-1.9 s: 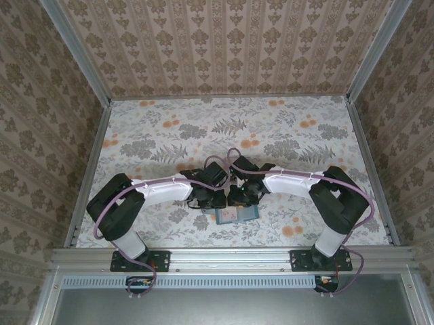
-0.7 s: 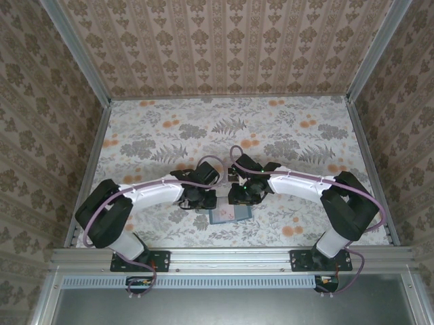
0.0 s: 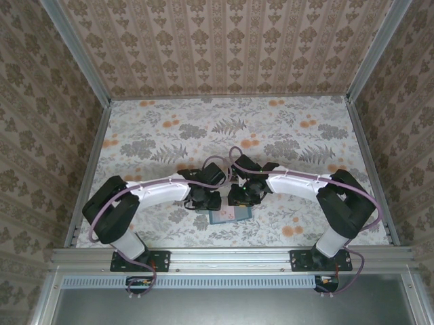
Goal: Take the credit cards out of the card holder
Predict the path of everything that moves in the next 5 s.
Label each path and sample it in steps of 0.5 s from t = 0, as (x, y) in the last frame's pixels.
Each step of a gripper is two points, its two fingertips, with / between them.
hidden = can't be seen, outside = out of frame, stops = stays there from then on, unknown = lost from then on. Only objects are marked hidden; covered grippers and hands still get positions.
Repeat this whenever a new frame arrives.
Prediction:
pink patterned credit card: (227, 210) (226, 210) (226, 210) (227, 210) (226, 210) (225, 209) (229, 208) (239, 208) (238, 207) (241, 205) (239, 183)
robot's left gripper: (211, 207)/(216, 207) (212, 207)/(215, 208) (213, 207)/(215, 207) (214, 207)/(216, 207) (214, 207)/(216, 207) (214, 207)/(216, 207) (214, 207)/(216, 207) (214, 207)/(216, 207) (214, 207)/(216, 207) (212, 205)/(216, 205) (196, 199)/(201, 199)
robot's right gripper: (231, 205)/(237, 205) (229, 204)/(234, 205) (229, 206)/(235, 206) (230, 207)/(236, 208) (229, 208)/(231, 208) (227, 206)/(229, 207) (235, 205)/(235, 205) (244, 204)/(244, 204) (238, 203)/(239, 204) (241, 201)/(241, 201) (242, 183)/(242, 183)

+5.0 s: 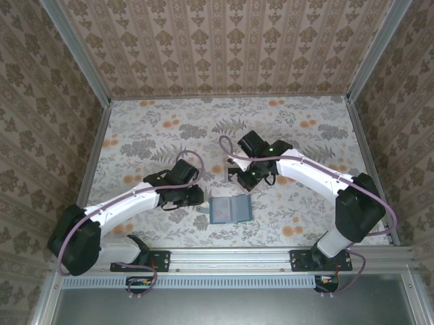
pink patterned credit card: (239, 183) (234, 160) (237, 160) stops
robot's left gripper: (196, 200)/(201, 199) (186, 198)/(191, 197) (182, 197)/(187, 196) (181, 197)/(186, 195) (181, 197)/(186, 196) (185, 196)/(190, 195) (202, 200)/(204, 200) (206, 206)/(206, 206) stops
robot's right gripper: (242, 183)/(242, 183) (242, 166)/(242, 166) (239, 156)/(239, 156) (238, 164)/(238, 164) (239, 161)/(239, 158) (240, 152)/(241, 148) (241, 160)/(243, 159) (236, 189)/(238, 189) (222, 202)/(225, 203) (215, 209)/(219, 209) (218, 208)/(226, 209)

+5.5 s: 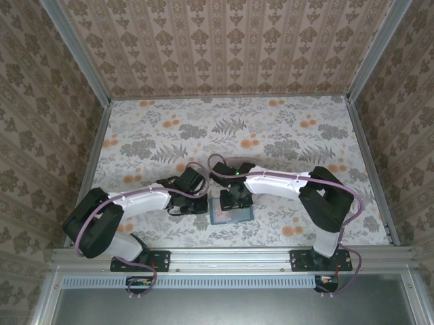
pink patterned credit card: (222, 210) (223, 210) (224, 210) (225, 210) (226, 209) (227, 209) (229, 209) (229, 210) stops
robot's left gripper: (205, 210)/(205, 210) (206, 210)/(206, 210) (206, 210)/(206, 209) (207, 209)/(207, 209) (208, 209)/(208, 209) (209, 206)/(210, 206) (219, 204)/(219, 204) (221, 206)/(221, 206) (219, 207)/(219, 207) (222, 202)/(222, 202) (223, 206)/(223, 206)
robot's right gripper: (227, 208)/(239, 206) (231, 207)/(239, 206) (234, 206)/(234, 206) (245, 206)/(245, 206) (249, 207)/(255, 206) (252, 206)/(257, 205) (235, 205)/(238, 205) (232, 206)/(235, 206) (231, 207)/(237, 207) (235, 206)/(241, 206) (237, 207)/(242, 207)

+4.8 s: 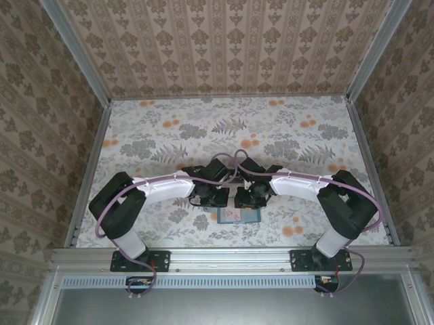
pink patterned credit card: (233, 210) (233, 210) (231, 209) (236, 209) (241, 208) (246, 208) (245, 208) (244, 208) (245, 203) (243, 187) (237, 172)
robot's left gripper: (224, 205)/(224, 205) (223, 206)/(223, 206) (223, 206)/(223, 206) (223, 206)/(223, 206) (224, 206)/(224, 206) (224, 206)/(224, 206) (224, 206)/(224, 206) (224, 206)/(224, 206) (223, 203)/(224, 203) (215, 197)/(217, 196) (206, 199)/(208, 199)
robot's right gripper: (238, 207)/(243, 207) (235, 207)/(240, 208) (235, 207)/(238, 207) (236, 205)/(237, 205) (246, 204)/(246, 204) (251, 204)/(251, 204) (246, 204)/(248, 204) (245, 205)/(246, 205) (245, 200)/(246, 200) (246, 186)/(246, 186) (245, 174)/(245, 174)

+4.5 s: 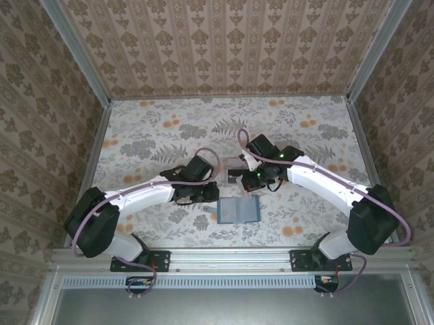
pink patterned credit card: (243, 187) (237, 172) (234, 160) (237, 159) (238, 163) stops
robot's left gripper: (215, 197)/(217, 196) (206, 199)/(208, 199) (198, 196)/(200, 196) (192, 196)/(194, 195) (187, 197)/(189, 196) (187, 198)/(189, 197) (196, 195)/(198, 195) (214, 202)/(216, 202) (216, 210)/(218, 210) stops
robot's right gripper: (246, 186)/(246, 186) (245, 175)/(245, 174) (241, 163)/(241, 163) (240, 157)/(240, 157) (239, 162)/(239, 162) (240, 161)/(240, 158) (242, 158)/(242, 154) (244, 168)/(248, 165) (242, 179)/(246, 179) (234, 195)/(238, 196) (226, 206)/(230, 207)

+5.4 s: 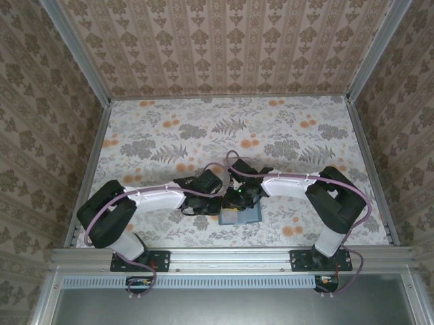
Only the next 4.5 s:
robot's right gripper: (225, 208)/(229, 209) (230, 207)/(239, 207) (236, 207)/(247, 206) (229, 207)/(232, 207) (224, 208)/(229, 209) (228, 208)/(239, 208) (236, 204)/(247, 203) (241, 205)/(247, 204) (245, 206)/(245, 206) (249, 209)/(253, 209)

